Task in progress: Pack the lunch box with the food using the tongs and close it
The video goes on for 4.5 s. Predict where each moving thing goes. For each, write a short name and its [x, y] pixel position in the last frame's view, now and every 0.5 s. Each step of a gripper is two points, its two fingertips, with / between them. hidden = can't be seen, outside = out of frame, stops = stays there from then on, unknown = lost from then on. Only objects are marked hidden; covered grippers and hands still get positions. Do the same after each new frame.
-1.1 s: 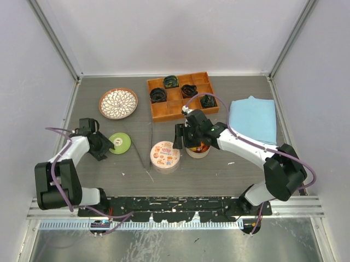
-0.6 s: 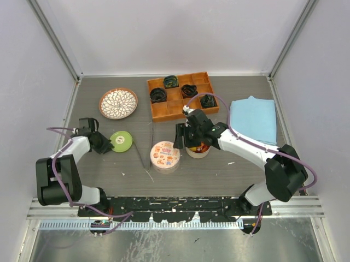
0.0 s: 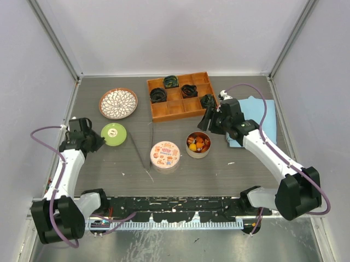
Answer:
round green lid: [114, 134] [138, 124] [190, 134] [197, 140] stops
robot's left gripper: [103, 142]/[103, 141] [128, 126]/[128, 126] [176, 132]/[177, 131] [185, 138]/[185, 137] [186, 139]/[187, 139] [187, 139]/[189, 139] [184, 140]/[192, 139] [187, 141]/[194, 139] [185, 141]/[194, 139] [187, 142]/[190, 141]
robot's right gripper: [198, 126]/[209, 129] [207, 129]/[218, 132] [215, 129]/[226, 134] [209, 136]/[219, 142] [205, 141]/[215, 147] [207, 135]/[217, 140] [205, 135]/[215, 140] [202, 136]/[210, 139] [209, 141]/[218, 144] [206, 144]/[213, 147]

